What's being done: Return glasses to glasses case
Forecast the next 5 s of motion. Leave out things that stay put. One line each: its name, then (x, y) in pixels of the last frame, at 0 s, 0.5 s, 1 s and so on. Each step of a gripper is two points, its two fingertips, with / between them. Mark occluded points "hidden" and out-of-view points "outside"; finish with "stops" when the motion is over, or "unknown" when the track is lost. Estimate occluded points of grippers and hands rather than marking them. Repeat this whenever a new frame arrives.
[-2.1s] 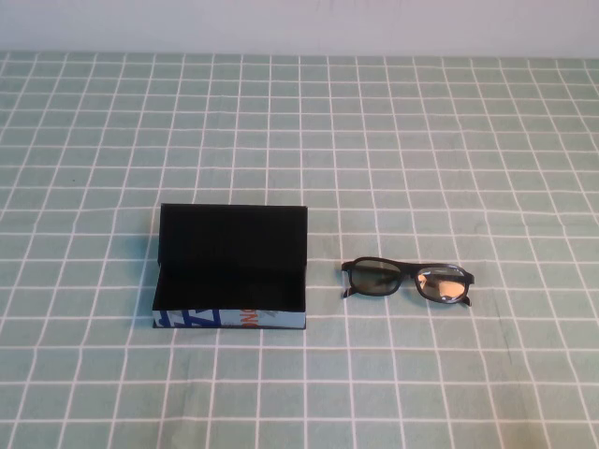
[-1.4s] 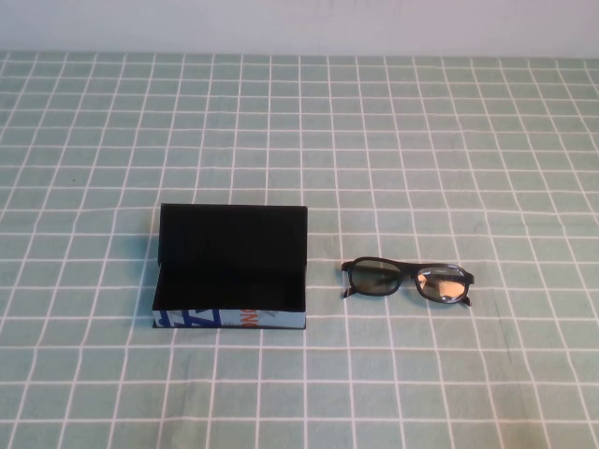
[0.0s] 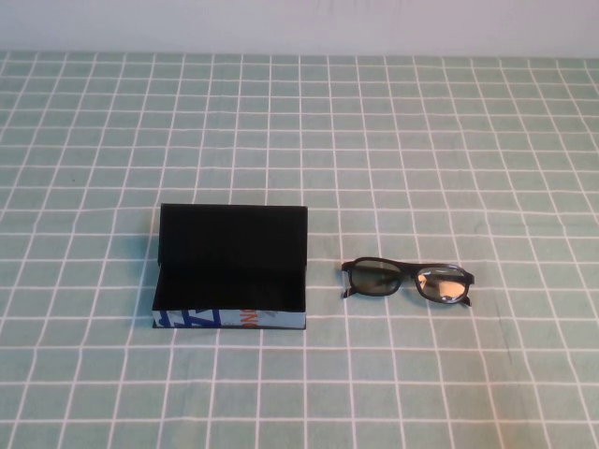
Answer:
black sunglasses: (408, 281) (408, 281) (408, 281) (408, 281) (408, 281) (408, 281) (408, 281) (408, 281) (410, 279) (409, 264) (356, 227)
robot's left gripper: outside outside outside outside outside (25, 203)/(26, 203) (89, 203)/(89, 203) (84, 207)/(85, 207) (87, 215)/(87, 215) (87, 215)/(87, 215) (81, 219)/(81, 219)
robot's right gripper: outside outside outside outside (586, 149)/(586, 149) (482, 212)/(482, 212) (449, 240)/(459, 223) (406, 275)/(414, 251) (411, 295)/(420, 266) (415, 289)/(416, 284) (350, 208)/(352, 203)

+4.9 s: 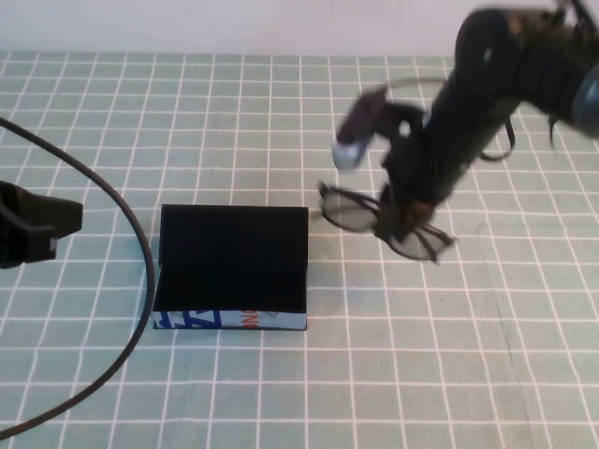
black sunglasses: (385, 223) (243, 246) (239, 287) (229, 297) (231, 294) (231, 289) (232, 292) (232, 294) (233, 295) (233, 297) (231, 300)
robot's left gripper: (83, 219)/(83, 219) (80, 220)/(80, 220) (79, 221)/(79, 221) (79, 222)/(79, 222) (91, 237)/(91, 237) (63, 262)/(64, 262) (59, 256)/(60, 256) (84, 281)/(84, 281) (163, 330)/(163, 330) (198, 348)/(198, 348) (208, 343)/(208, 343)
robot's right gripper: (377, 232)/(379, 227) (242, 251)/(244, 245) (240, 287)/(241, 282) (234, 283)/(238, 270) (224, 235)/(225, 234) (166, 234)/(166, 234) (161, 279)/(161, 279) (175, 206)/(175, 206) (298, 118)/(298, 118) (287, 182)/(287, 182) (277, 215)/(277, 215)

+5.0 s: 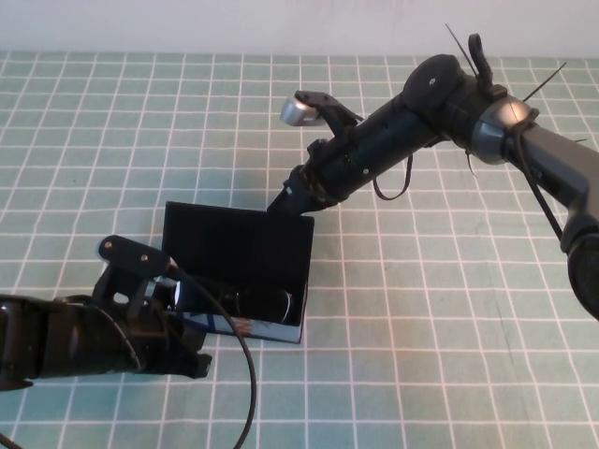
black and blue glasses case: (233, 272) (232, 284) (230, 295) (229, 298) (229, 298) (229, 298) (229, 290) stops
robot's left gripper: (208, 343)/(208, 343) (211, 344)/(211, 344) (215, 337)/(215, 337) (219, 322)/(219, 322) (142, 225)/(142, 225) (79, 193)/(80, 193) (79, 193)/(79, 193) (174, 219)/(174, 219) (98, 291)/(98, 292) outside outside
robot's right gripper: (277, 215)/(277, 215) (240, 223)/(240, 223) (198, 279)/(198, 279) (228, 254)/(228, 254) (246, 273)/(246, 273) (270, 344)/(270, 344) (280, 313)/(280, 313) (283, 234)/(283, 234) (366, 142)/(366, 142) outside outside

